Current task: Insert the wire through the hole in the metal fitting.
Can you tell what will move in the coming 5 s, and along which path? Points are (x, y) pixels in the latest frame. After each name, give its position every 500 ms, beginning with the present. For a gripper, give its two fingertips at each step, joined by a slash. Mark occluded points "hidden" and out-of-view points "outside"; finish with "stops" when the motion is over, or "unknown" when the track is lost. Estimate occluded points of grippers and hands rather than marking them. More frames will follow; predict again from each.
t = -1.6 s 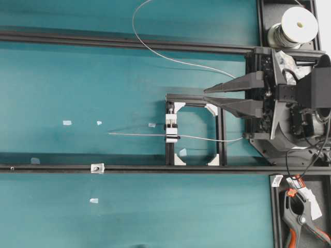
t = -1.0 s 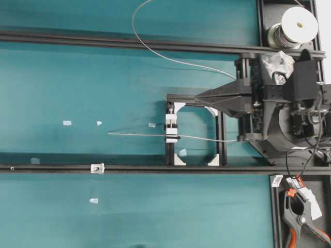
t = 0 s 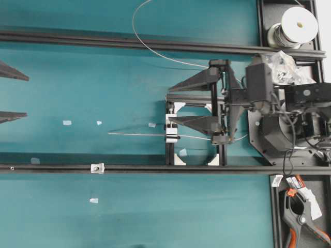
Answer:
robot's left gripper: (33, 78)/(29, 118) (33, 83)/(30, 121) (38, 89)/(35, 126) (45, 92)/(43, 127) (47, 94)/(45, 128) stops
robot's right gripper: (175, 121)/(174, 89) (159, 123)/(160, 94) (149, 125)/(152, 98) (142, 128)/(146, 103) (135, 139)/(139, 115) (130, 142)/(133, 120) (129, 144)/(132, 122) (129, 144)/(132, 124) (130, 144)/(133, 129) (131, 137)/(131, 136) (131, 136)/(131, 136)

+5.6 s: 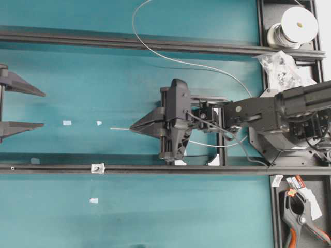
thin silver wire: (190, 92) (191, 90) (192, 93) (194, 97) (194, 101) (193, 104) (192, 106) (191, 108) (190, 108) stops
robot's left gripper: (46, 93)/(45, 127) (42, 90)/(40, 126) (33, 89)/(30, 125) (35, 105)/(30, 140) (46, 115)/(40, 149) (57, 129)/(49, 162) (64, 135)/(56, 168) (66, 138)/(59, 170) (72, 140)/(65, 172) stops
robot's right gripper: (135, 129)/(135, 128) (141, 122)/(142, 121) (151, 124)/(151, 124) (159, 143)/(159, 142) (159, 157)/(159, 157) (151, 163)/(151, 163) (150, 166)/(150, 165) (147, 168)/(147, 167) (144, 168)/(144, 168) (138, 167)/(138, 167) (135, 168)/(135, 167)

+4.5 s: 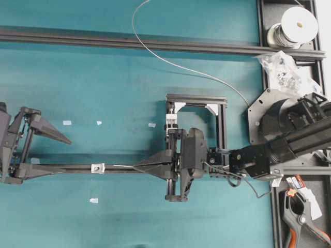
thin silver wire: (189, 109) (188, 110) (187, 110) (186, 110) (185, 111) (184, 111) (182, 112) (180, 113) stops
robot's left gripper: (72, 140)/(65, 172) (72, 140)/(65, 172) (72, 141)/(65, 172) (72, 140)/(65, 172) (73, 141)/(66, 173) (74, 141)/(67, 173) (75, 142)/(68, 173) (77, 142)/(70, 173) (81, 139)/(75, 170) (84, 141)/(79, 171) (90, 146)/(86, 169)
robot's right gripper: (138, 167)/(138, 167) (135, 168)/(135, 168) (132, 167)/(132, 167) (130, 168)/(130, 168) (127, 167)/(127, 166) (121, 165)/(121, 164) (116, 165)/(117, 164) (111, 167)/(111, 167) stops

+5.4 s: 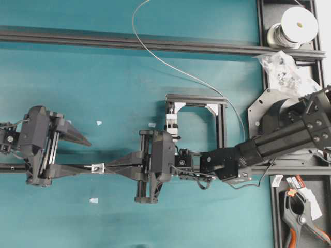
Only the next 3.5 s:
robot's left gripper: (90, 151)/(88, 165) (87, 159)/(87, 159) (86, 165)/(86, 165) (90, 158)/(86, 185) (91, 169)/(91, 170) (91, 169)/(91, 169) (91, 169)/(91, 169) (77, 165)/(77, 165)
robot's right gripper: (109, 167)/(109, 167) (109, 167)/(109, 166) (109, 167)/(109, 167) (109, 167)/(109, 166) (109, 167)/(109, 166) (110, 168)/(110, 167) (106, 179)/(109, 159) (107, 186)/(112, 154)

